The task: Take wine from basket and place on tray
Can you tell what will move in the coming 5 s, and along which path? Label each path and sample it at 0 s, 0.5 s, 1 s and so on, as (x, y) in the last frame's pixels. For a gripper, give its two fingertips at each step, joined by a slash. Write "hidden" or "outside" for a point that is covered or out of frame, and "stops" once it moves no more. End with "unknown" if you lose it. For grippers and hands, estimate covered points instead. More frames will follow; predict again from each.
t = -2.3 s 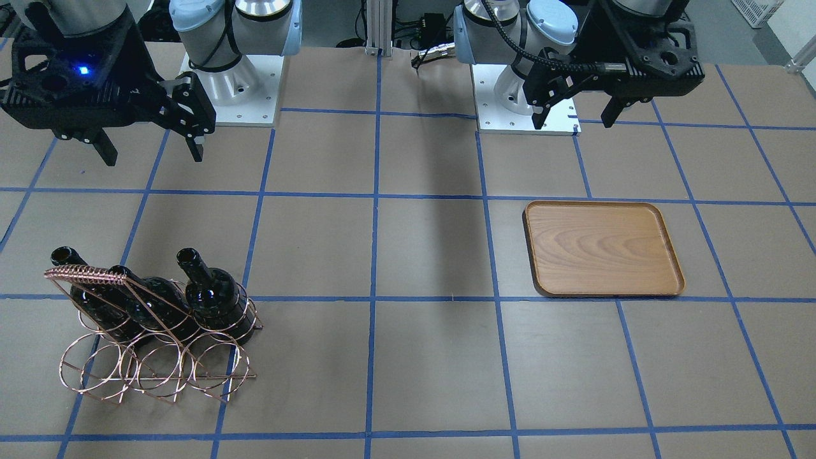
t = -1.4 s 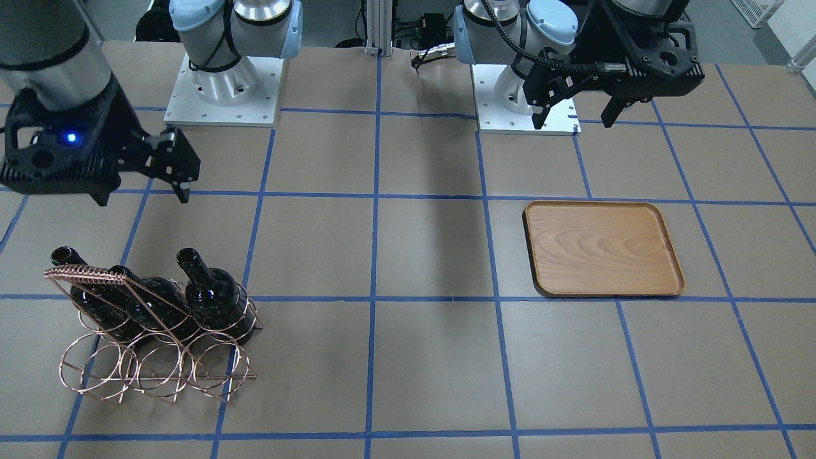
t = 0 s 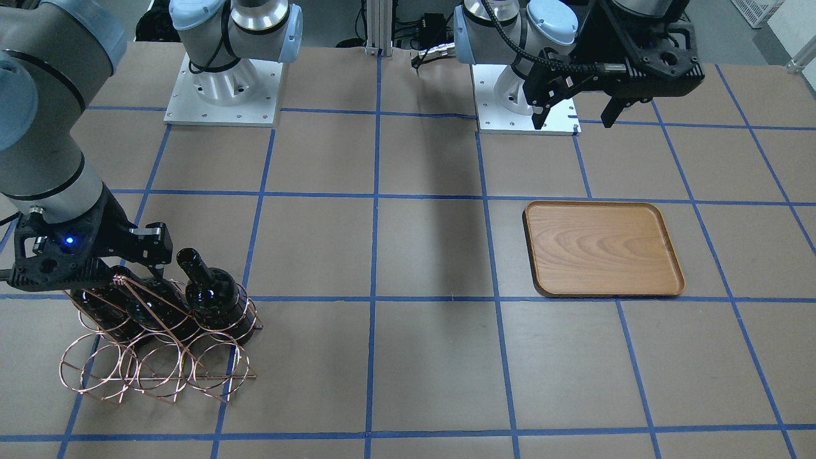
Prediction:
dark wine bottle: (158, 303) (158, 303) (155, 302) (165, 291) (246, 235) (326, 179) (375, 186) (399, 220) (399, 230) stops
robot's right gripper: (158, 269)/(107, 272) (145, 280)/(109, 282) (137, 283)/(113, 284) (111, 271)/(85, 271) (121, 140)/(92, 139) (301, 102)/(276, 100) (400, 165)/(379, 163) (407, 198)/(387, 195) (407, 209)/(388, 207) (409, 210)/(384, 207) (406, 202)/(349, 200)

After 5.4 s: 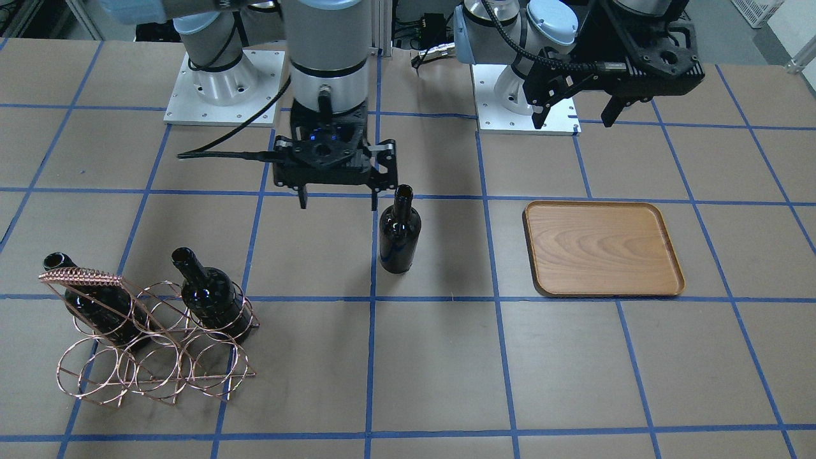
dark wine bottle: (399, 232) (399, 232) (399, 232) (399, 232) (399, 232) (399, 232) (399, 232) (399, 232) (404, 230) (417, 225) (429, 220)
robot's left gripper: (602, 123)/(538, 124) (602, 123)/(538, 124) (602, 123)/(538, 124) (600, 124)/(538, 125) (598, 127)/(535, 129) (558, 152)/(499, 157) (472, 172)/(414, 177) (439, 188)/(383, 191) (420, 195)/(378, 197) (409, 188)/(390, 188) (436, 177)/(416, 176)
robot's right gripper: (341, 201)/(276, 197) (243, 154)/(170, 149) (220, 151)/(146, 150) (209, 146)/(137, 147) (207, 143)/(134, 145) (210, 144)/(138, 146) (210, 145)/(138, 147) (210, 145)/(138, 148) (211, 145)/(140, 148) (217, 146)/(146, 149) (217, 145)/(147, 149)

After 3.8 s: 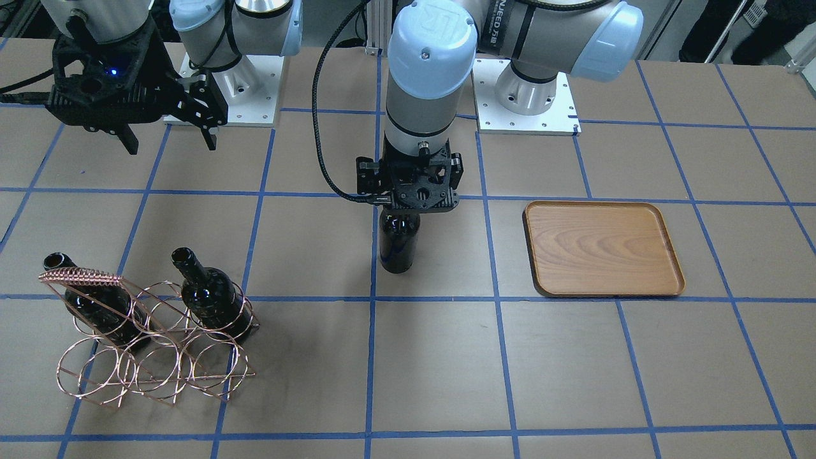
dark wine bottle: (399, 232) (412, 227) (424, 222) (467, 217) (544, 212) (620, 207) (625, 211) stops
robot's left gripper: (429, 194)/(377, 196) (413, 191)/(383, 191) (418, 184)/(398, 183) (504, 154)/(484, 153) (635, 144)/(615, 143) (667, 164)/(649, 164) (669, 170)/(647, 169) (700, 158)/(651, 158) (663, 123)/(609, 131) (621, 120)/(565, 129) (619, 119)/(560, 129)

